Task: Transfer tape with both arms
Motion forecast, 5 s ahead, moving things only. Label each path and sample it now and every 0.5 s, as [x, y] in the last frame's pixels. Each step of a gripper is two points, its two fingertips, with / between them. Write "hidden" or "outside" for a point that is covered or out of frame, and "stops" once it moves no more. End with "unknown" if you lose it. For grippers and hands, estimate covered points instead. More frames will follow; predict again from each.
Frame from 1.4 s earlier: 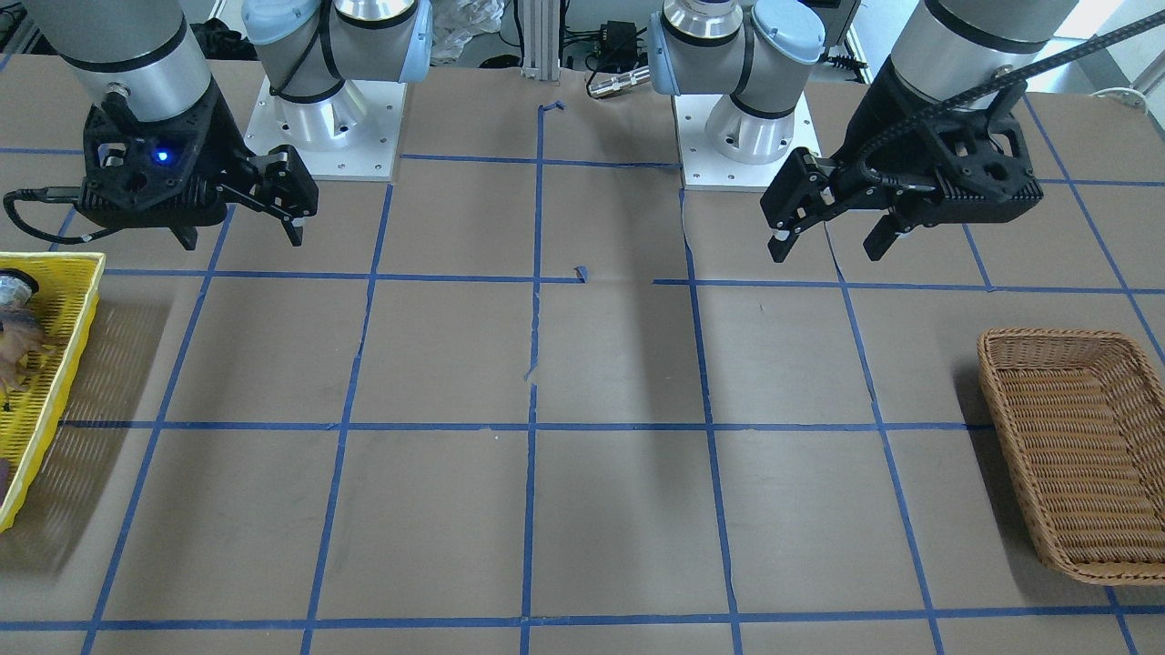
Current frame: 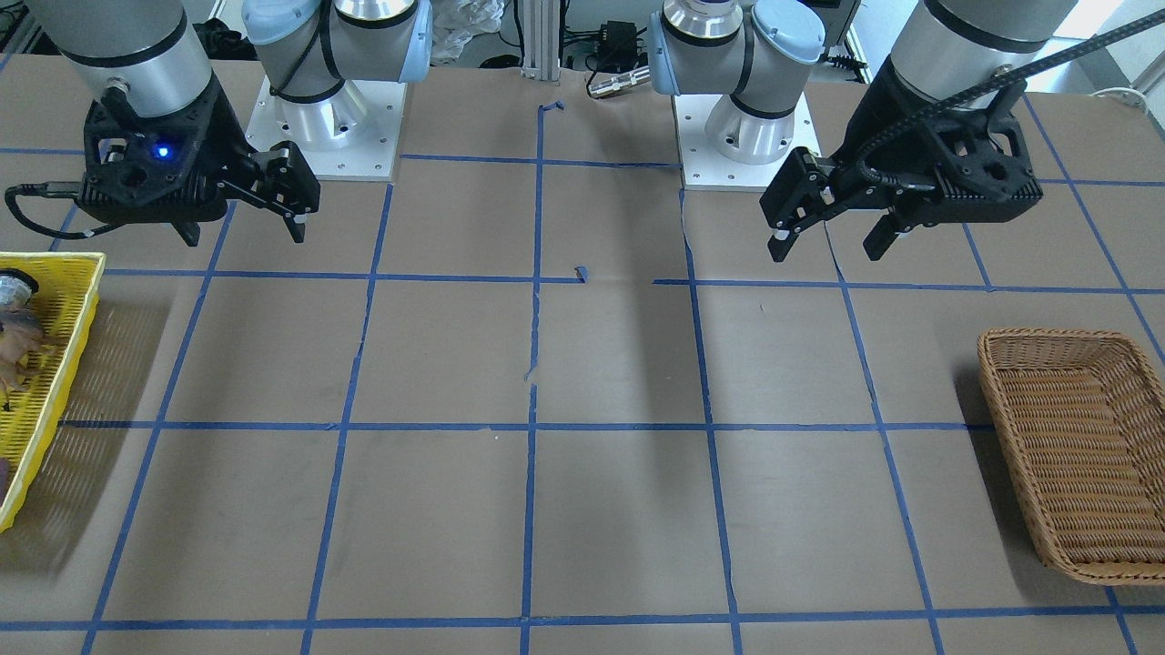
robot's right gripper: [298, 236]/[202, 240] [298, 237]/[202, 241] [303, 237]/[207, 241] [287, 246]/[191, 247] [202, 272]/[101, 270] [35, 295]/outside outside outside outside outside outside

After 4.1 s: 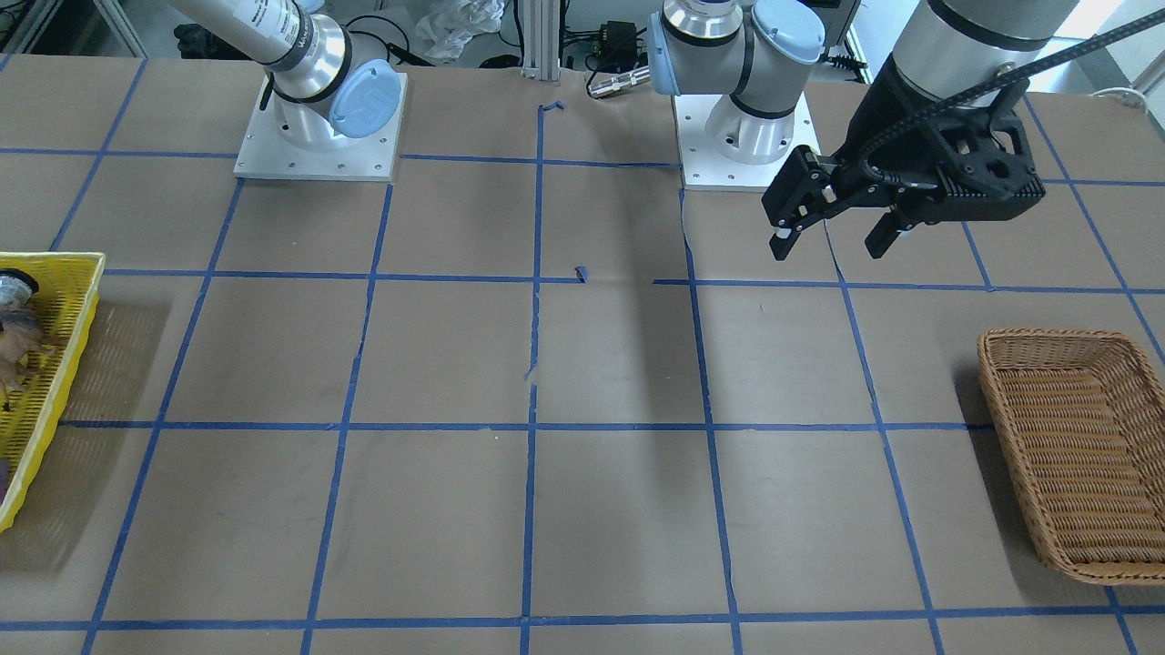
yellow tape roll: hidden hidden hidden hidden hidden hidden hidden hidden [275, 431] [365, 413] [492, 388]
robot's right gripper: outside outside outside outside outside outside outside outside [222, 400]/[201, 401] [482, 412]/[465, 409] [560, 383]/[545, 379]

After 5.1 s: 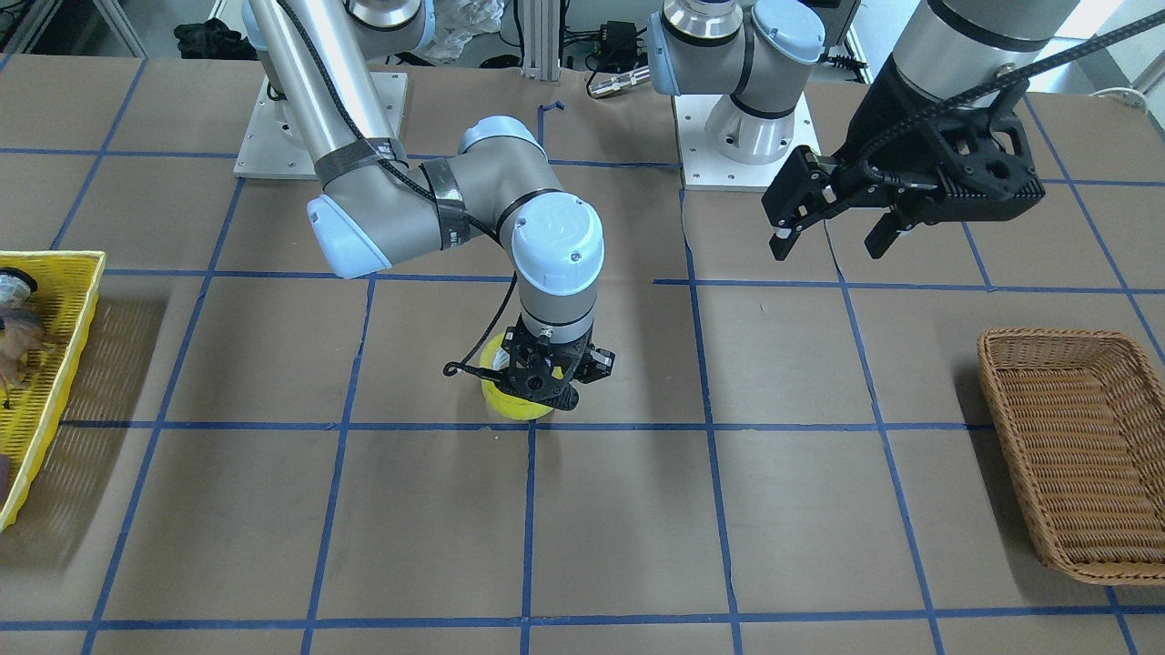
yellow tape roll: [521, 382] [526, 375] [532, 369] [535, 366] [535, 366] [535, 366] [535, 366] [535, 366] [555, 371] [631, 389] [708, 407]
robot's left gripper: [865, 250]/[779, 253] [866, 250]/[780, 252] [867, 249]/[781, 252] [863, 254]/[778, 257] [815, 317]/[734, 321] [643, 334]/[570, 334] [613, 347]/[547, 348] [607, 353]/[555, 355] [594, 362]/[561, 363] [592, 367]/[577, 367] [714, 398]/[697, 399]
robot's right gripper: [566, 379]/[551, 375] [580, 368]/[566, 364] [576, 370]/[552, 363] [540, 375]/[475, 354] [364, 345]/[284, 330] [273, 297]/[178, 290] [294, 263]/[199, 259] [295, 247]/[199, 243] [312, 233]/[215, 232] [322, 231]/[225, 232] [322, 232]/[225, 232]

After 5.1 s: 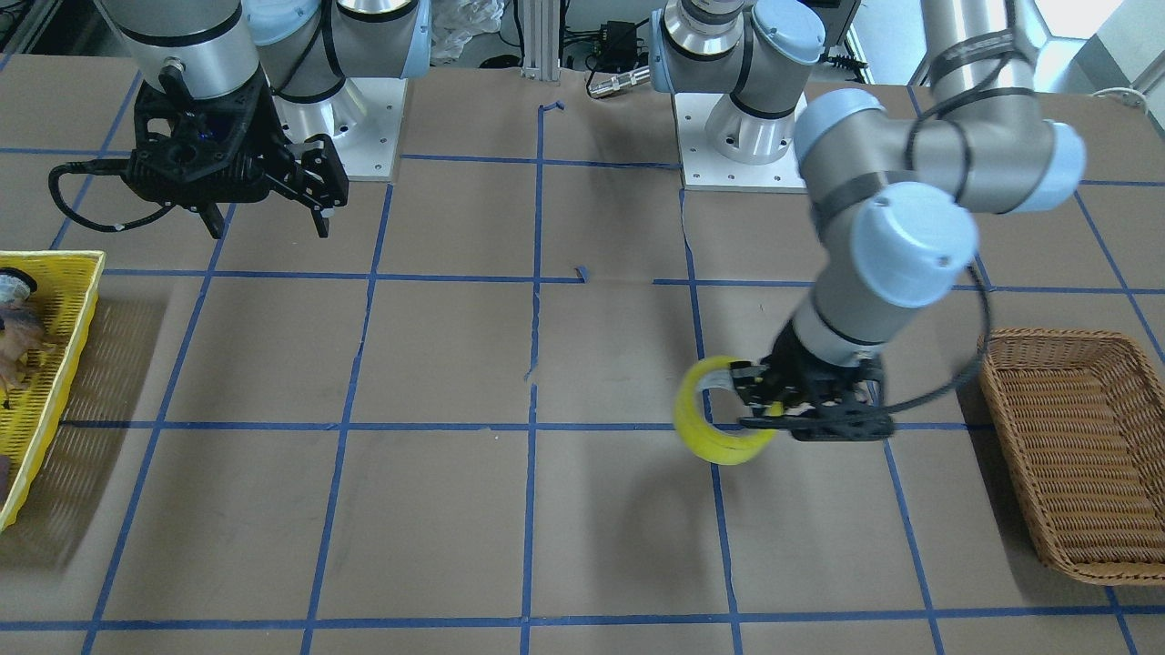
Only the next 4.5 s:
yellow tape roll: [725, 411] [927, 423] [997, 438] [1051, 454] [1097, 468] stops
robot's left gripper: [768, 407]/[751, 407] [969, 426]/[952, 424] [1105, 447]/[1088, 444] [1155, 465]/[1137, 460] [1148, 473]/[1129, 468] outside/[1112, 456] [1073, 424]/[994, 420] [899, 309]/[816, 323] [826, 247]/[746, 256] [821, 223]/[740, 230]

